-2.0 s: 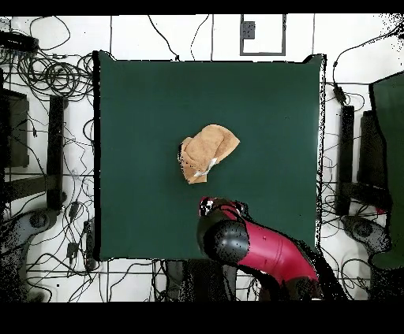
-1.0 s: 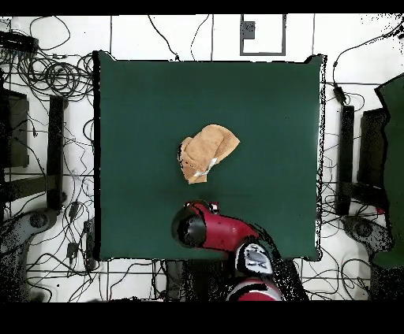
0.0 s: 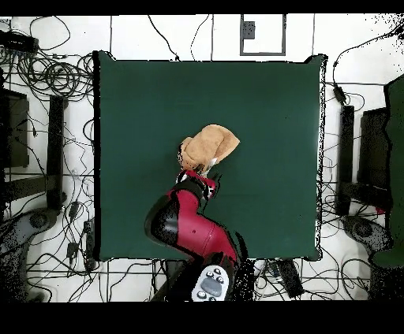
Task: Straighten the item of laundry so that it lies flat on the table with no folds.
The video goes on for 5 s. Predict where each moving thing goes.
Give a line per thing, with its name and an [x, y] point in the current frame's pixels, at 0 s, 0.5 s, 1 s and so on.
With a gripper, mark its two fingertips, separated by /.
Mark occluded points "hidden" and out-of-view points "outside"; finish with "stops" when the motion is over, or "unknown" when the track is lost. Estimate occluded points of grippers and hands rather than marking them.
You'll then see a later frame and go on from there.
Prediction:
tan towel: [206, 151] [206, 151] [206, 151] [206, 151] [199, 147] [193, 143] [192, 143] [194, 143] stops
gripper: [206, 161]/[218, 168] [214, 151]/[226, 156] [220, 149]/[232, 152] [218, 152]/[230, 156] [198, 142]/[210, 146] [192, 134]/[203, 138] [192, 128]/[204, 133] [193, 125]/[204, 130] [190, 129]/[201, 134] [188, 139]/[198, 142] [190, 137]/[197, 140]

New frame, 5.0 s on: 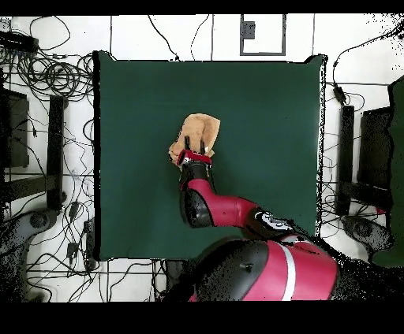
tan towel: [195, 144] [194, 144] [194, 145] [194, 157] [194, 182] [200, 192] [205, 195] [201, 198] [207, 190] [220, 179] [233, 174]
gripper: [188, 138]/[199, 141] [191, 137]/[192, 137] [191, 137]/[192, 137] [187, 154]/[189, 155] [191, 186]/[192, 187] [212, 186]/[213, 187] [211, 190]/[212, 192] [208, 192]/[209, 194] [211, 183]/[213, 184] [219, 174]/[220, 174] [236, 173]/[238, 174]

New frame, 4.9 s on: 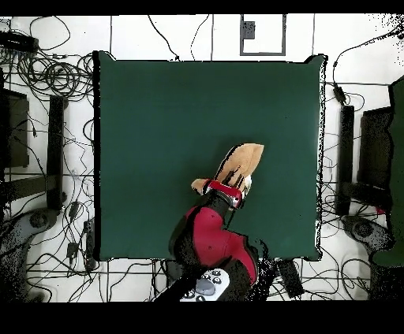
tan towel: [232, 175] [243, 169] [249, 164] [255, 157] [259, 146] [261, 143] [262, 143] [256, 139] [254, 138] stops
gripper: [235, 173]/[237, 174] [245, 169]/[247, 169] [250, 167]/[252, 168] [257, 160]/[259, 161] [264, 143]/[266, 144] [265, 145]/[266, 146] [266, 145]/[267, 146] [263, 140]/[274, 148] [262, 138]/[274, 146] [251, 139]/[263, 144] [249, 133]/[259, 139]

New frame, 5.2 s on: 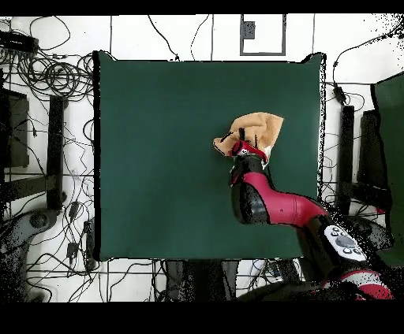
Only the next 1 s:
tan towel: [251, 137] [248, 135] [242, 134]
gripper: [244, 130]/[254, 136] [236, 128]/[244, 134] [230, 126]/[237, 133]

